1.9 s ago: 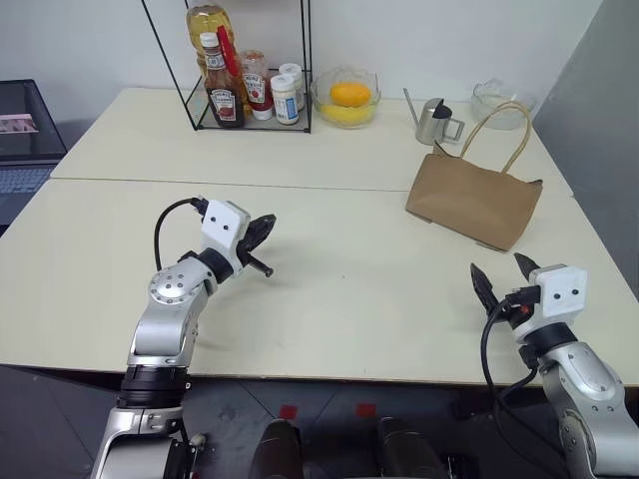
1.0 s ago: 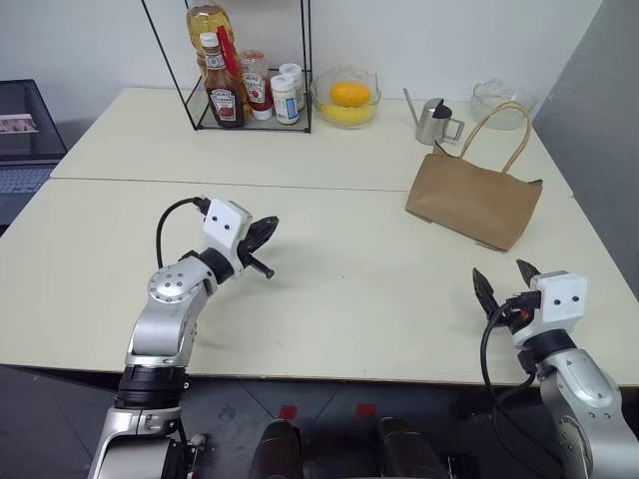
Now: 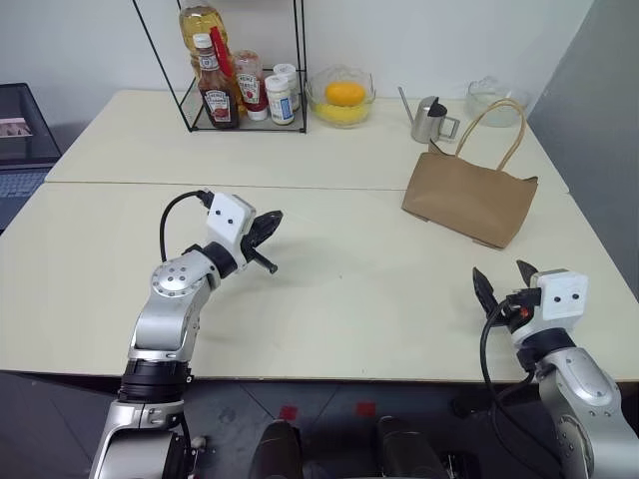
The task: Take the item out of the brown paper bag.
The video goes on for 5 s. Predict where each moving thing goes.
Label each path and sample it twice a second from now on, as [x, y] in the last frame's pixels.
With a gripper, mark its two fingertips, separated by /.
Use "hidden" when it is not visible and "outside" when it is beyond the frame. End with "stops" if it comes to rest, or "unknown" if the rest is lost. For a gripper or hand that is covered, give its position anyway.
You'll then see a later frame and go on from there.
brown paper bag: [474, 195] [474, 195] [474, 195] [474, 195] [438, 184] [402, 173] [363, 167] [340, 182] [321, 194] [324, 196] [328, 198]
left gripper: [282, 212]/[282, 216] [318, 180]/[318, 185] [362, 196]/[361, 200] [367, 203]/[366, 207] [333, 226]/[332, 230] [298, 249]/[298, 253] [272, 270]/[272, 274] [273, 274]/[273, 277] [274, 275]/[273, 278] [275, 269]/[274, 272] [276, 262]/[276, 265]
right gripper: [474, 267]/[517, 260] [479, 203]/[530, 186] [505, 130]/[534, 115] [498, 105]/[504, 101] [456, 88]/[461, 84] [414, 71]/[419, 67] [362, 59]/[366, 55] [328, 81]/[332, 77] [301, 100]/[305, 95] [313, 123]/[323, 98] [325, 146]/[341, 101]

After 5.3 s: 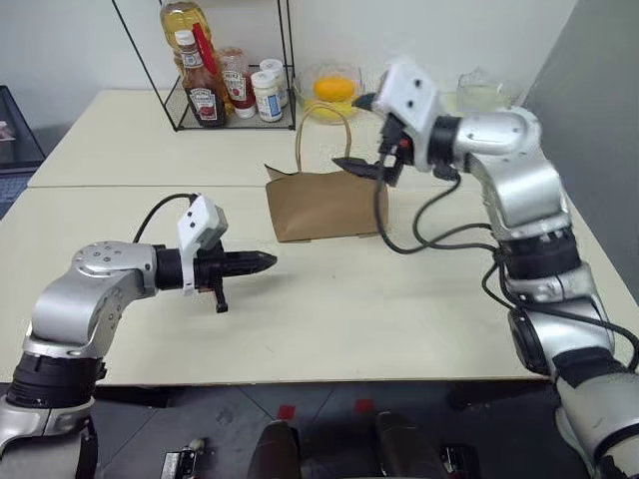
brown paper bag: [330, 200] [330, 200] [330, 200] [330, 200] [332, 202] [336, 209] [340, 226] [345, 252] [346, 257] stops
left gripper: [277, 257]/[277, 261] [276, 193]/[275, 197] [279, 130]/[278, 134] [296, 142]/[295, 147] [306, 166]/[305, 171] [312, 190]/[310, 195] [318, 220]/[315, 225] [318, 249]/[315, 252] [316, 281]/[307, 297] [335, 285]/[313, 322] [354, 282]/[326, 318]
right gripper: [332, 160]/[352, 103] [366, 215]/[394, 170] [389, 260]/[428, 228] [393, 272]/[432, 238] [399, 280]/[437, 245] [403, 286]/[441, 249] [402, 301]/[439, 262] [402, 320]/[437, 277] [393, 345]/[421, 296] [381, 360]/[405, 307] [379, 361]/[403, 308]

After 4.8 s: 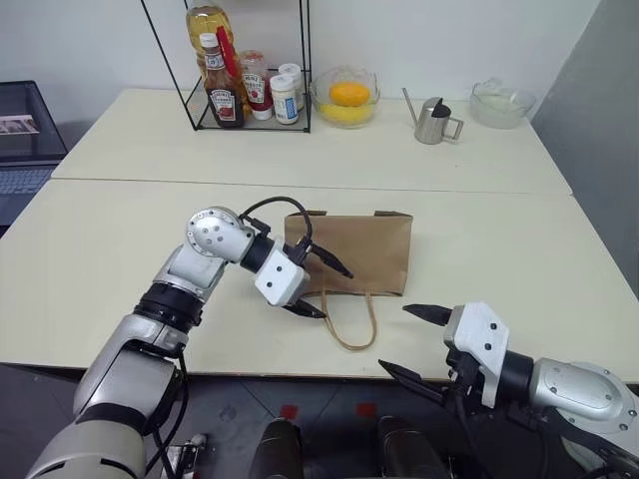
brown paper bag: [346, 257] [346, 257] [346, 257] [348, 257] [348, 255] [348, 251] [348, 251] [348, 251] [348, 251] [347, 246] [344, 242]
left gripper: [353, 277]/[326, 316] [355, 288]/[326, 321] [362, 290]/[332, 322] [357, 304]/[345, 316] [355, 289]/[351, 293] [353, 269]/[351, 274] [351, 269]/[349, 274] [350, 269]/[348, 274] [350, 268]/[348, 273] [348, 258]/[346, 262] [345, 215]/[344, 219]
right gripper: [378, 360]/[402, 307] [379, 361]/[403, 309] [382, 360]/[406, 309] [387, 363]/[409, 311] [391, 377]/[403, 318] [380, 355]/[386, 304] [385, 344]/[391, 301] [372, 353]/[375, 318] [354, 343]/[353, 312] [349, 328]/[349, 320] [348, 331]/[348, 327]

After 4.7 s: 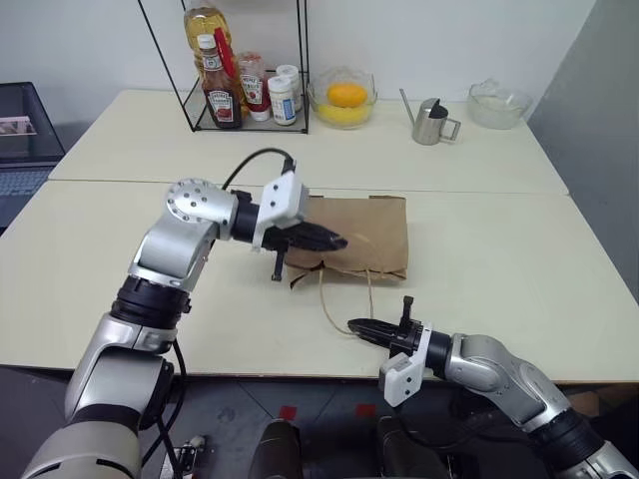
left gripper: [347, 242]/[345, 245] [344, 197]/[342, 201] [347, 162]/[346, 167] [359, 150]/[358, 155] [363, 156]/[362, 161] [365, 165]/[364, 169] stops
right gripper: [347, 325]/[347, 321] [348, 335]/[348, 331] [349, 341]/[349, 337] [358, 350]/[357, 329] [371, 345]/[375, 307] [360, 311]/[371, 262] [329, 276]/[341, 224] [321, 270]/[332, 229] [315, 267]/[325, 229] [315, 264]/[324, 229] [318, 262]/[328, 230]

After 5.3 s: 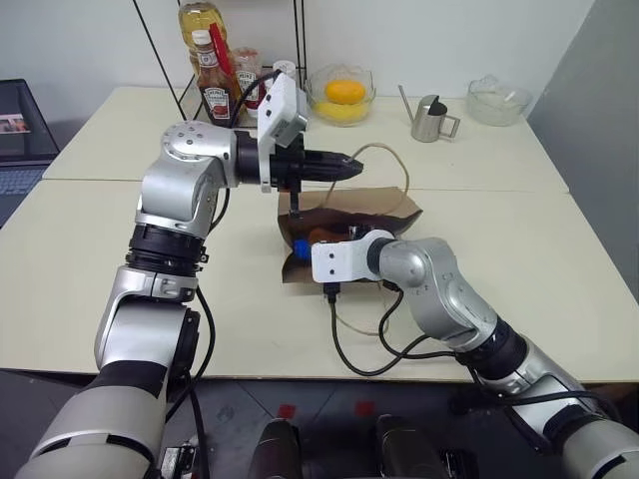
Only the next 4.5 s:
brown paper bag: [346, 234] [343, 223] [343, 223] [344, 220] [347, 218] [346, 220] [346, 218] [345, 213] [343, 196] [341, 190]
orange soda bottle with blue cap: [340, 244] [332, 238] [337, 235] [413, 186] [498, 190] [503, 256] [494, 260] [492, 265] stops
left gripper: [363, 165]/[362, 170] [360, 166]/[359, 171] [360, 166]/[359, 171] [363, 169]/[362, 173] [367, 171]/[366, 176] [368, 172]/[367, 176] [366, 167]/[365, 171] [360, 151]/[359, 155] [337, 107]/[356, 149] [277, 71]/[303, 117]
right gripper: [321, 260]/[330, 230] [321, 253]/[330, 220] [321, 253]/[334, 210] [393, 202]/[421, 157] [475, 204]/[507, 167] [486, 269]/[500, 239] [470, 265]/[485, 229] [455, 254]/[483, 207] [435, 252]/[464, 206] [451, 237]/[485, 190]

